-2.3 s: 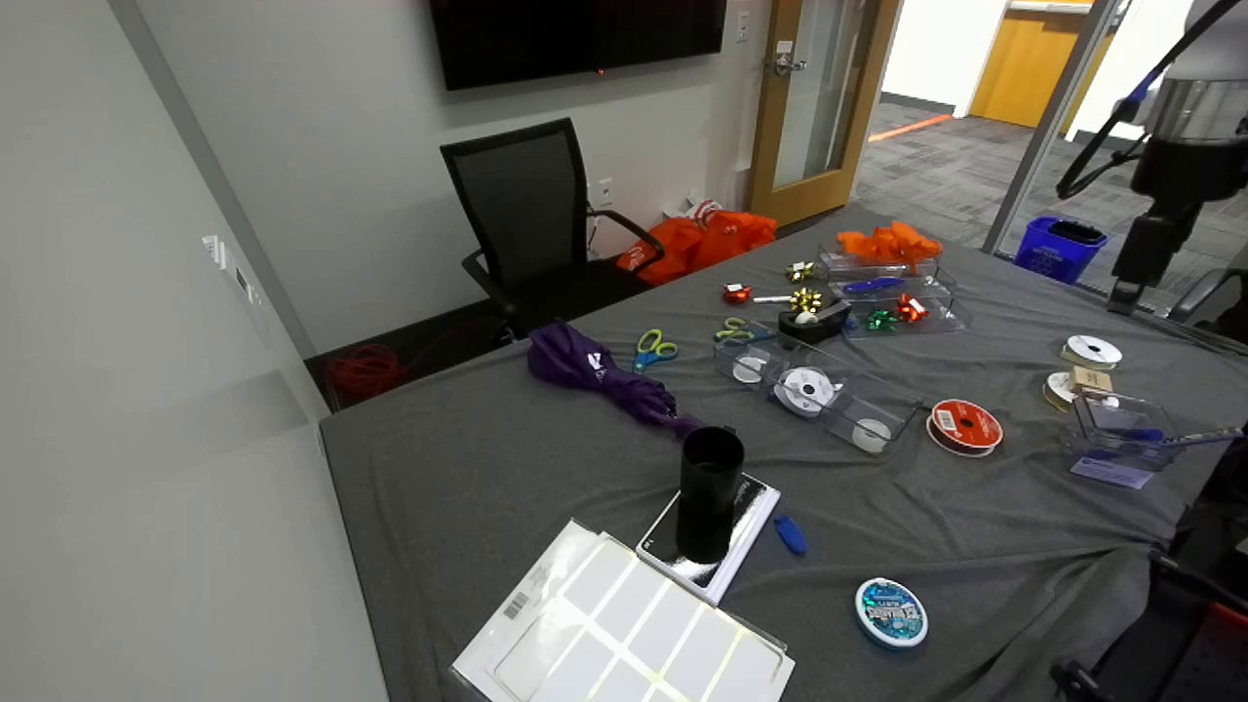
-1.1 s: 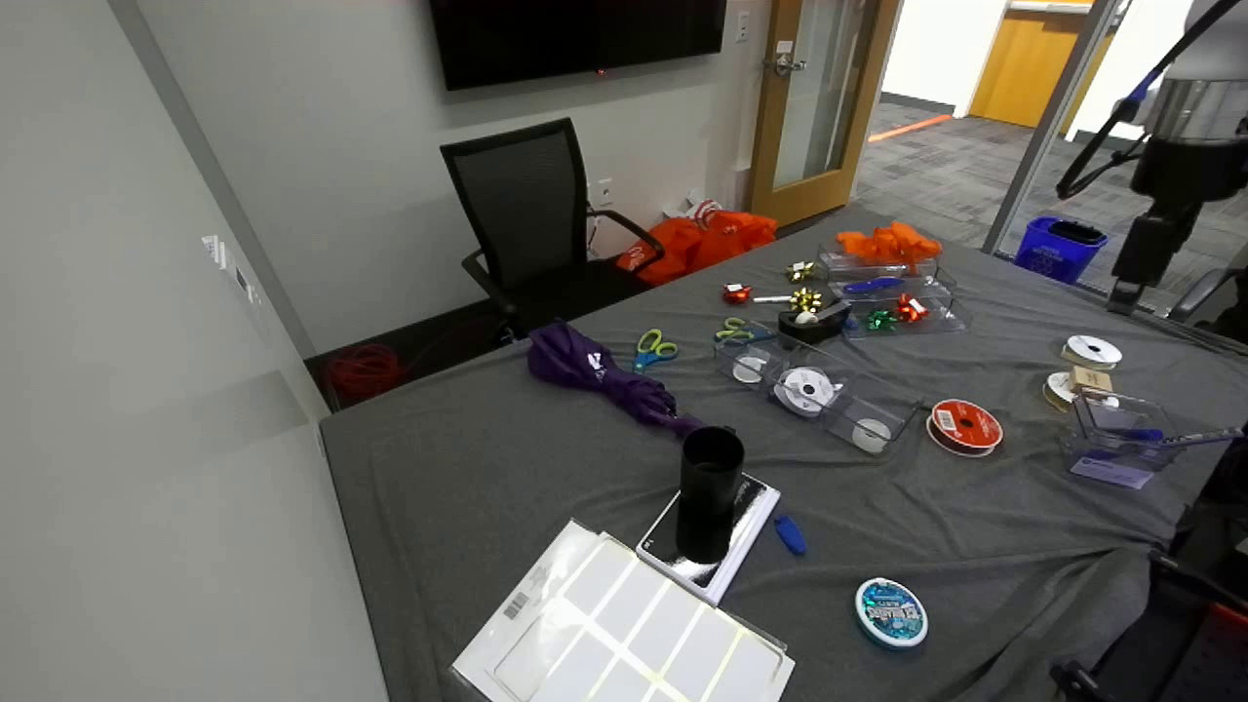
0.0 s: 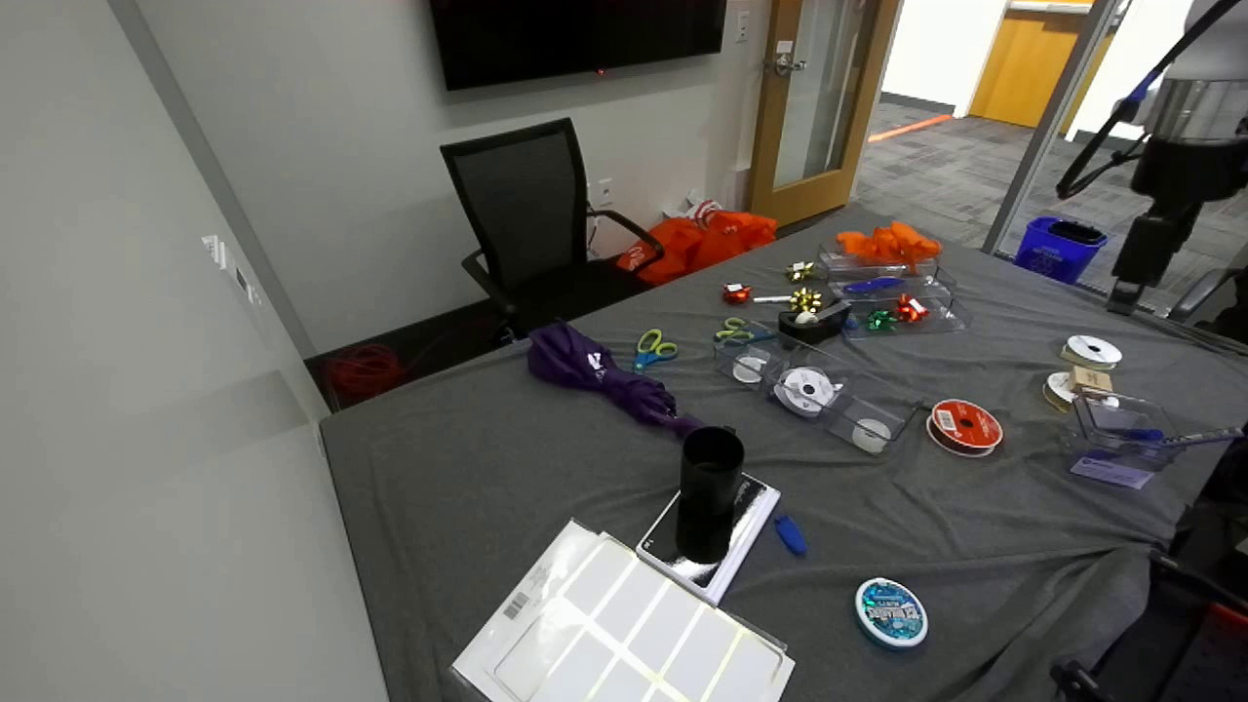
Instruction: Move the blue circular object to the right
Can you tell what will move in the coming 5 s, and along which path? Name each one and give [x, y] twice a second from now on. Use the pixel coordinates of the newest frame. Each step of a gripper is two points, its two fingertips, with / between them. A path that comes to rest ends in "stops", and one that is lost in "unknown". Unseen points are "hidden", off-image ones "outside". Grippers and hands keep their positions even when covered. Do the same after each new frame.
gripper: [1142, 280]/[1120, 307] [1142, 280]/[1120, 307] [1142, 280]/[1120, 307] [1142, 280]/[1120, 307] [1142, 280]/[1120, 307] [1142, 280]/[1120, 307] [1142, 280]/[1120, 307] [1142, 280]/[1120, 307] [1140, 286]/[1117, 312] [1105, 349]/[1068, 374] [1034, 430]/[980, 460]

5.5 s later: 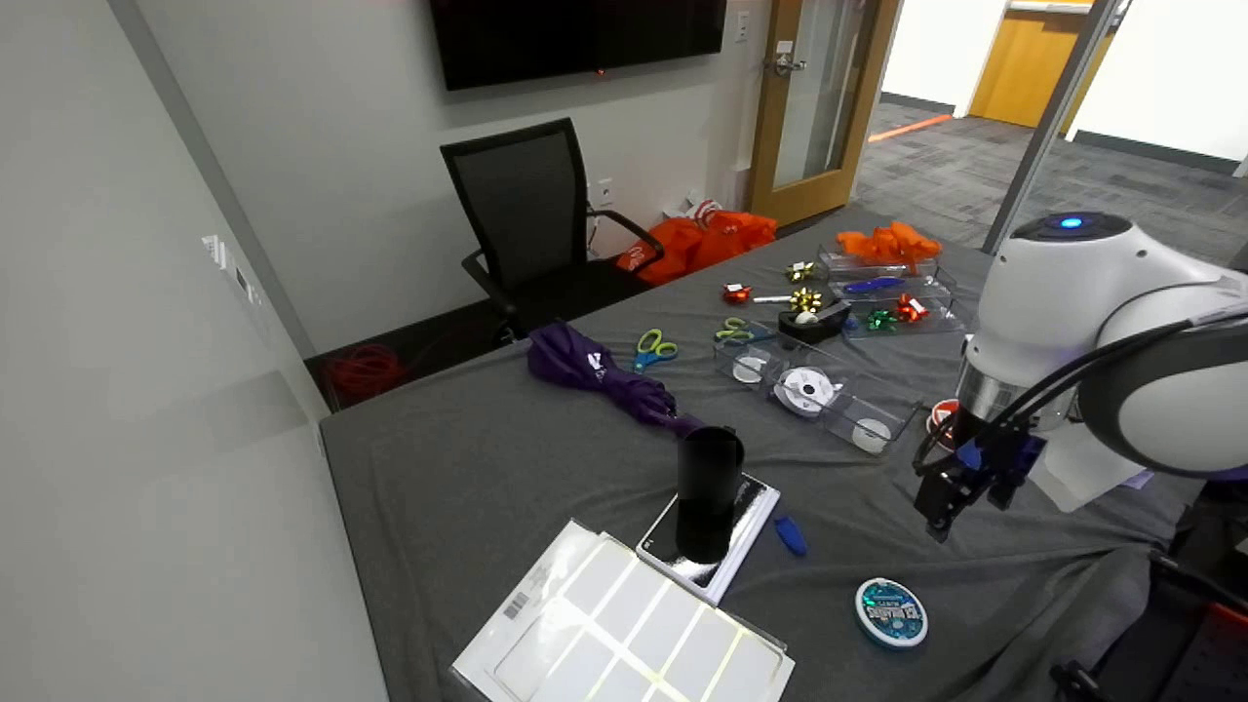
gripper: [991, 499]/[937, 529] [959, 541]/[912, 568] [932, 577]/[888, 604] [916, 591]/[872, 620] [908, 592]/[863, 619] [913, 593]/[866, 619] [916, 593]/[867, 618] [914, 594]/[865, 621] [909, 599]/[861, 626] [900, 590]/[851, 616] [898, 590]/[849, 616]

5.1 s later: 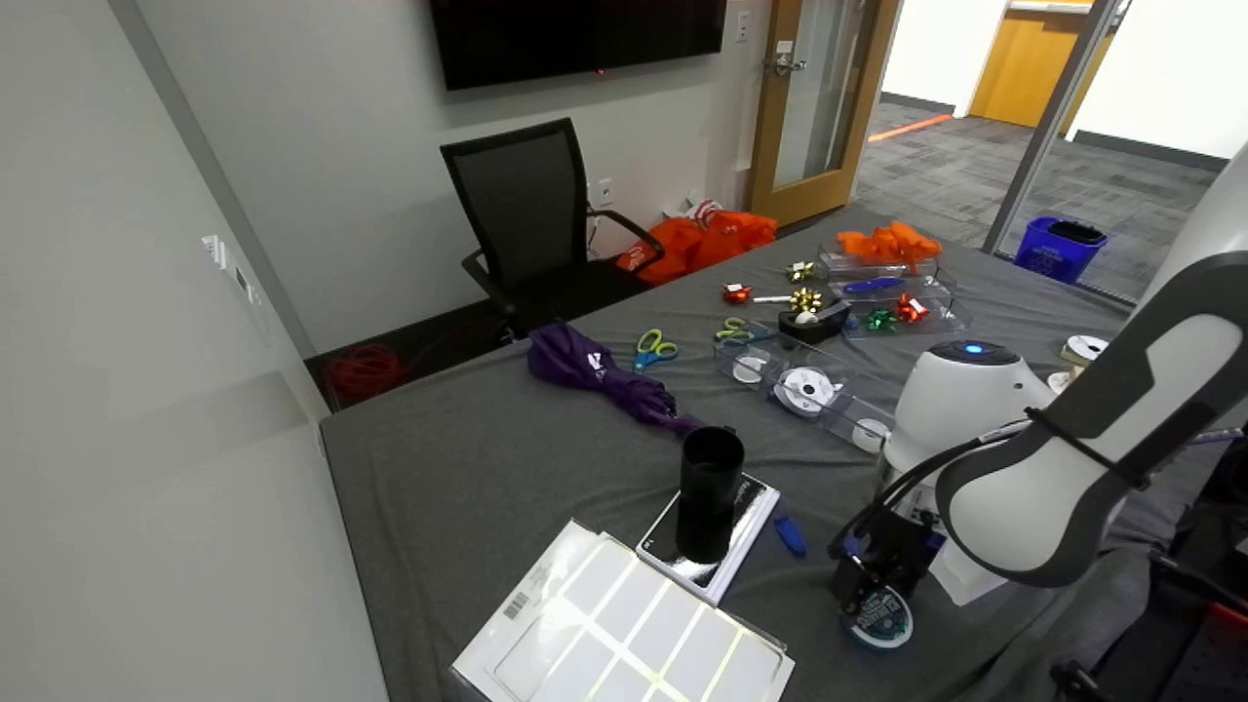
round blue mint tin: [877, 616] [877, 616] [877, 616] [880, 614] [921, 575] [985, 474] [1020, 402] [1018, 372] [1020, 359] [1013, 347] [986, 332]
gripper: [897, 590]/[848, 616] [897, 593]/[848, 619] [894, 602]/[851, 628] [895, 602]/[852, 627] [935, 567]/[890, 590] [1002, 471]/[952, 483] [1042, 396]/[986, 397] [1041, 375]/[985, 374] [1043, 363]/[985, 354] [1039, 360]/[984, 346] [1011, 343]/[960, 325]

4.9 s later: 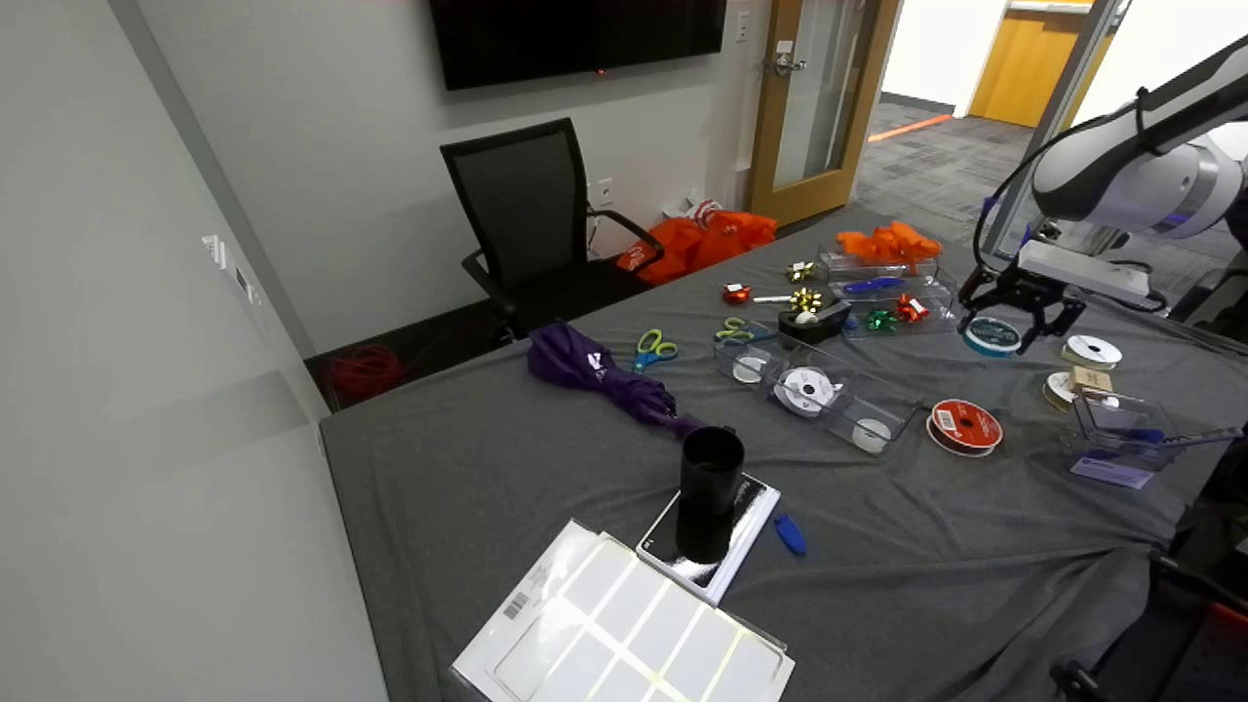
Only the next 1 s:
round blue mint tin: [993, 337] [972, 326] [966, 338]
gripper: [1018, 349]/[966, 332] [995, 338]/[948, 320] [988, 349]/[943, 333]

